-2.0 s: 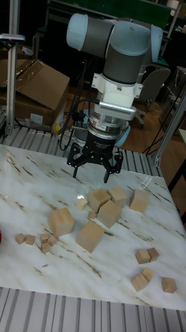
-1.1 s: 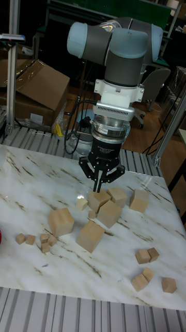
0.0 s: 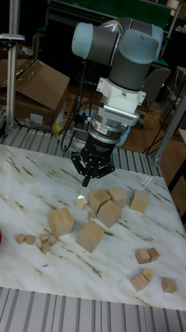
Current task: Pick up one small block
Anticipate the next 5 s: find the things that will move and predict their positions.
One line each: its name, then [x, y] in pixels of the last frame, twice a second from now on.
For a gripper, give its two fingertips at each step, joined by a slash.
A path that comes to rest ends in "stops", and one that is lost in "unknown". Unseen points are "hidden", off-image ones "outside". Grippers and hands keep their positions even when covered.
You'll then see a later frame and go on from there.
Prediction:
black two-finger gripper: [83, 186]/[86, 187] [87, 183]/[89, 183] [89, 183]/[92, 184] [96, 186]/[98, 186] [108, 185]/[110, 184] [120, 183]/[122, 183] [114, 183]/[116, 182] [102, 184]/[104, 184] [90, 189]/[93, 189] [90, 190]/[92, 190] [91, 191]/[93, 191]

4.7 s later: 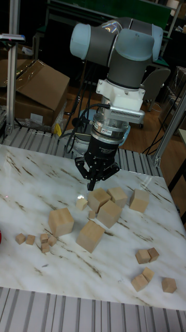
black two-finger gripper: [89, 190]/[92, 191] [92, 191]/[94, 191] [92, 195]/[94, 195] [90, 200]/[92, 200] [87, 209]/[94, 205] [84, 219]/[95, 210] [81, 228]/[95, 215] [79, 234]/[94, 220] [78, 239]/[94, 225] [78, 242]/[94, 228] [81, 240]/[97, 225]

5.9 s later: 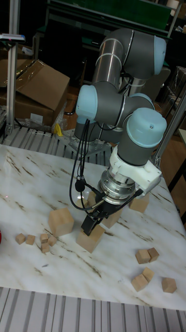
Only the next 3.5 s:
large wooden cube: [90, 236] [90, 236] [90, 236] [90, 236] [85, 231] [80, 227] [75, 222] [89, 212]
black two-finger gripper: [87, 235]/[101, 221] [86, 239]/[100, 224] [84, 243]/[98, 227] [83, 246]/[97, 229] [78, 239]/[94, 225] [72, 232]/[92, 220] [67, 226]/[89, 215] [79, 215]/[103, 207]

